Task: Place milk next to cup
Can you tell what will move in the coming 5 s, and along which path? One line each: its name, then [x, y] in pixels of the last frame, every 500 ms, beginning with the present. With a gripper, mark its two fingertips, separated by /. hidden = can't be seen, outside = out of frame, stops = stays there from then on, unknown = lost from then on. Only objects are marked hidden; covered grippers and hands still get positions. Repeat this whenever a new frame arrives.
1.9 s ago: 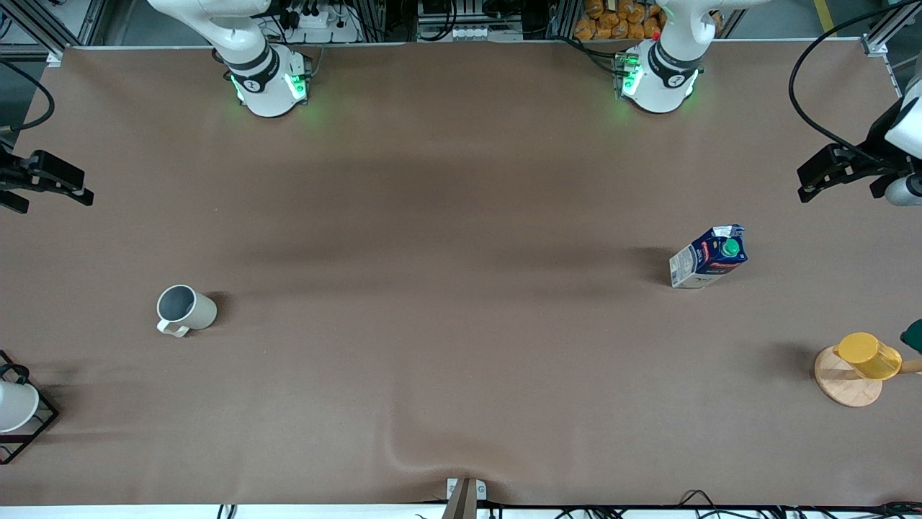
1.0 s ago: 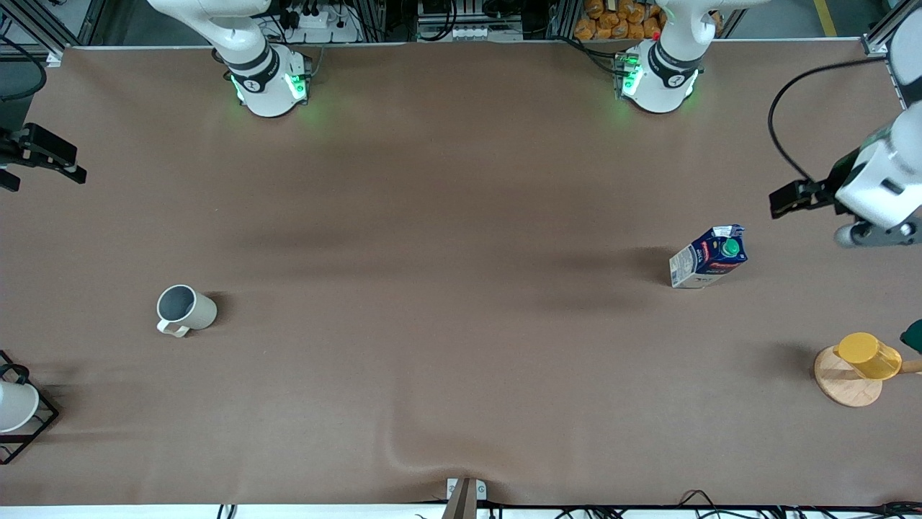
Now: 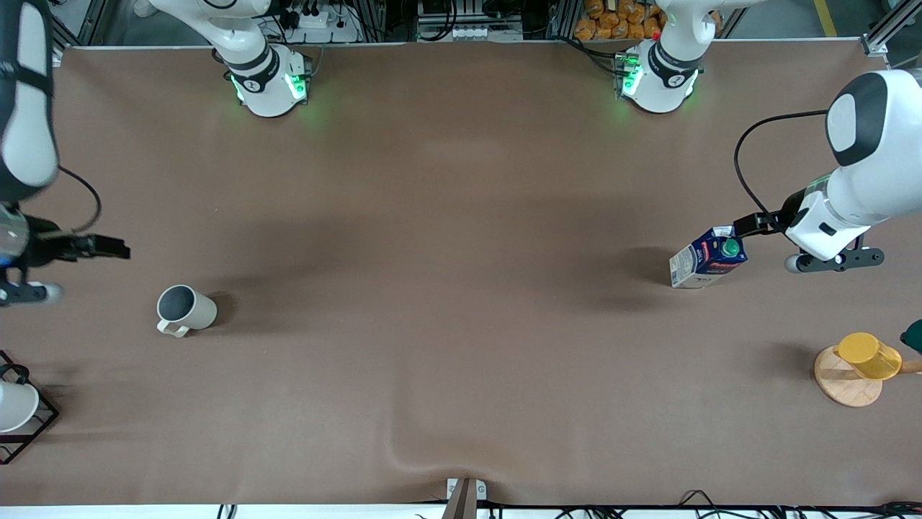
grey cup: [186, 310] [186, 310] [186, 310] [189, 310] [195, 310] [261, 303] [327, 295] [384, 291] [436, 288] [457, 285] [457, 285]
blue and white milk carton: [707, 257] [707, 257] [707, 257] [707, 257] [707, 257] [709, 259] [710, 262] [702, 262] [689, 260] [672, 255] [657, 248]
robot's left gripper: [739, 235]/[786, 230] [725, 237]/[769, 231] [720, 242]/[764, 237] [713, 248]/[754, 243] [711, 248]/[747, 244] [713, 247]/[738, 244] [712, 249]/[736, 246] [713, 247]/[739, 246] [695, 243]/[723, 244] [673, 237]/[702, 239] [661, 230]/[689, 233]
robot's right gripper: [76, 255]/[125, 253] [118, 285]/[161, 282] [136, 302]/[169, 299] [159, 306]/[169, 305] [164, 305]/[165, 305] [202, 303]/[203, 303] [292, 289]/[294, 289] [391, 279]/[392, 279] [439, 271]/[440, 272] [443, 271]/[449, 276] [418, 258]/[447, 283]

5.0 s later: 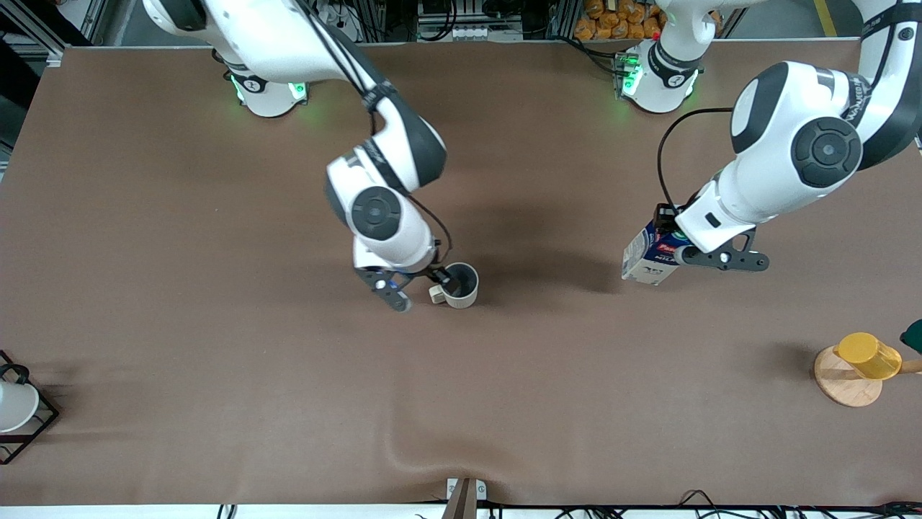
blue and white milk carton: [657, 248] [610, 234] [537, 211] [487, 199] [471, 212] [468, 220] [465, 229] stops
robot's left gripper: [660, 230]/[689, 233] [609, 214]/[637, 215] [522, 182]/[550, 182] [474, 174]/[500, 175] [454, 194]/[479, 193] [448, 207]/[474, 205] [446, 211]/[476, 209] [446, 198]/[494, 195] [581, 202]/[637, 185] [696, 211]/[755, 193] [731, 190]/[795, 177]
robot's right gripper: [417, 257]/[446, 283] [290, 267]/[330, 291] [172, 277]/[220, 287] [104, 253]/[154, 260] [87, 229]/[138, 234] [74, 213]/[126, 213] [38, 211]/[90, 207] [27, 202]/[82, 198] [26, 189]/[82, 188] [32, 187]/[87, 185] [33, 185]/[89, 183]

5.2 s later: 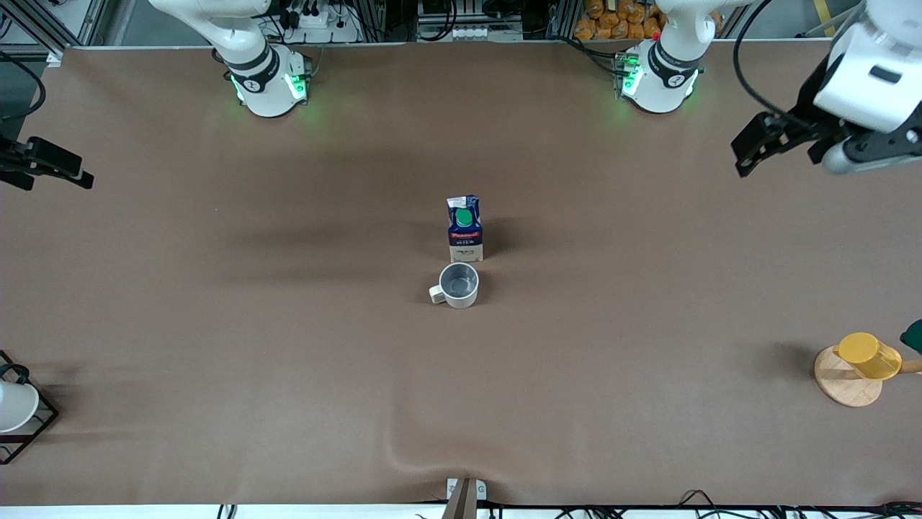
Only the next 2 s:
robot's left gripper: [742, 171]/[809, 159] [745, 150]/[810, 139] [774, 175]/[834, 164] [762, 187]/[820, 177] [764, 189]/[823, 180]

